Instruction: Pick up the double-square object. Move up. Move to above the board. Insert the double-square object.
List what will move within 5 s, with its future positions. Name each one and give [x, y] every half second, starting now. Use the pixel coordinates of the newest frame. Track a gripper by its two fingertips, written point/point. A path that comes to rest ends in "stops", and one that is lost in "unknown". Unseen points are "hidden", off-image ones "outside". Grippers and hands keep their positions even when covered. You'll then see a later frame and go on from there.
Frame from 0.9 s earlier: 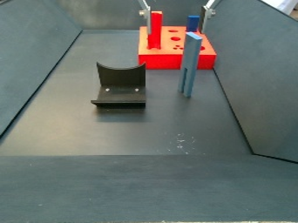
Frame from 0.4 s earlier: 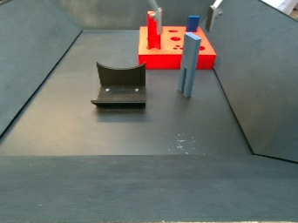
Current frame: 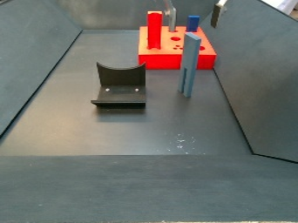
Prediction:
light blue double-square peg: [189, 65] [190, 65] [191, 65] [192, 61] [194, 58] [199, 44] [208, 24] [217, 4] hidden hidden hidden
gripper: [174, 30]/[211, 27] [176, 48]/[208, 42] [185, 54]/[199, 51] [187, 53]/[201, 50] [188, 52]/[202, 49] [192, 31]/[208, 28] [202, 6]/[217, 4] outside outside outside outside

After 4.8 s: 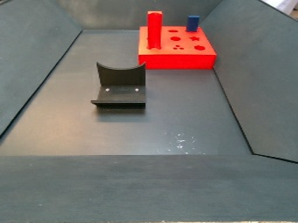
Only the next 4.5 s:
light blue double-square peg: hidden hidden hidden [158, 0] [158, 5] [156, 16] [151, 18] [152, 18] [154, 19] [156, 23]
gripper: outside outside outside outside outside outside/[155, 0] outside/[148, 1] outside/[151, 1] outside/[152, 1] [155, 6]/[156, 10]

